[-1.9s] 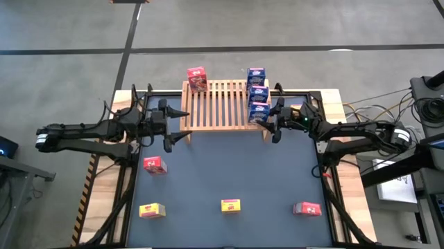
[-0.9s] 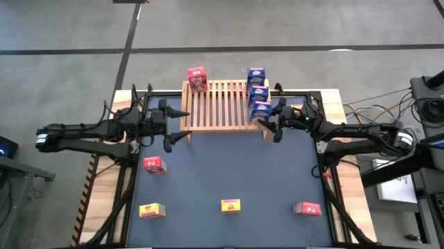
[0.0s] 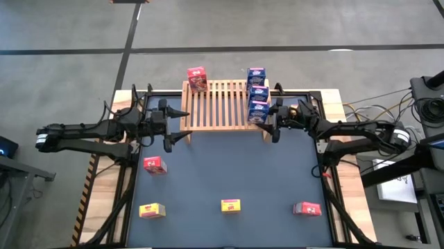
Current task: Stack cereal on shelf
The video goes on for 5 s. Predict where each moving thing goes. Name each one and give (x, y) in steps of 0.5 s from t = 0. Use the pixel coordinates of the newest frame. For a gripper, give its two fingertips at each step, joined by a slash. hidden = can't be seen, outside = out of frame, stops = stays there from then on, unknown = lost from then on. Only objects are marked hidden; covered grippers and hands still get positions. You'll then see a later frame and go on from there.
robot's left gripper: (190, 115)/(192, 130) (190, 115)/(192, 130) (190, 115)/(192, 130) (184, 116)/(187, 131) (183, 119)/(187, 133) (184, 120)/(189, 133) (188, 122)/(192, 135) (187, 121)/(191, 135) (178, 116)/(182, 131) (175, 117)/(179, 132) (175, 118)/(179, 133)
robot's right gripper: (255, 123)/(257, 112) (256, 124)/(258, 112) (260, 124)/(262, 112) (270, 125)/(272, 113) (278, 111)/(285, 101) (282, 101)/(291, 92) (283, 100)/(291, 91) (283, 100)/(291, 92) (284, 101)/(292, 93) (284, 104)/(292, 96) (282, 107)/(289, 99)

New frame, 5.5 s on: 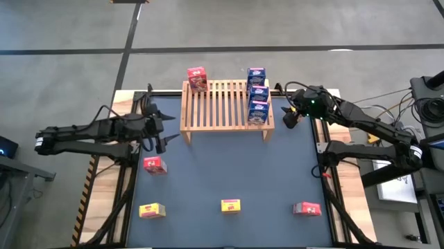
robot's left gripper: (176, 119)/(179, 134) (175, 115)/(180, 130) (177, 116)/(181, 131) (168, 125)/(172, 138) (152, 132)/(155, 146) (151, 143)/(153, 155) (153, 145)/(155, 157) (152, 146)/(154, 157) (151, 143)/(152, 156) (150, 157)/(149, 168) (150, 155)/(150, 165)

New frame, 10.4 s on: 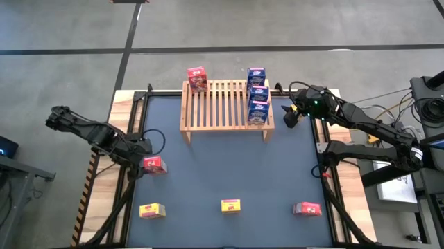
red cereal box: (155, 165) (155, 165) (155, 165) (155, 165) (155, 165) (156, 165) (161, 162) (167, 142) (171, 123) (175, 114) (179, 105)
robot's left gripper: (147, 156)/(148, 173) (147, 151)/(148, 168) (150, 153)/(153, 170) (151, 153)/(153, 170) (153, 155)/(154, 169) (154, 160)/(154, 168) (158, 159)/(158, 164) (161, 138)/(161, 145) (164, 119)/(165, 125) (168, 106)/(170, 113) (173, 100)/(175, 107)

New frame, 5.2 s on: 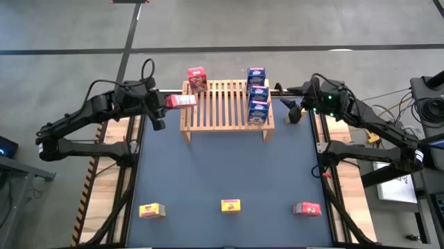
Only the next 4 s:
red cereal box: (181, 102) (180, 102) (194, 100) (197, 97) stops
robot's left gripper: (173, 99)/(175, 106) (179, 96)/(181, 105) (193, 95)/(195, 103) (196, 88)/(197, 98) (195, 81)/(195, 92) (172, 88)/(174, 99) (168, 115)/(168, 125) (178, 119)/(178, 128) (182, 122)/(181, 131)

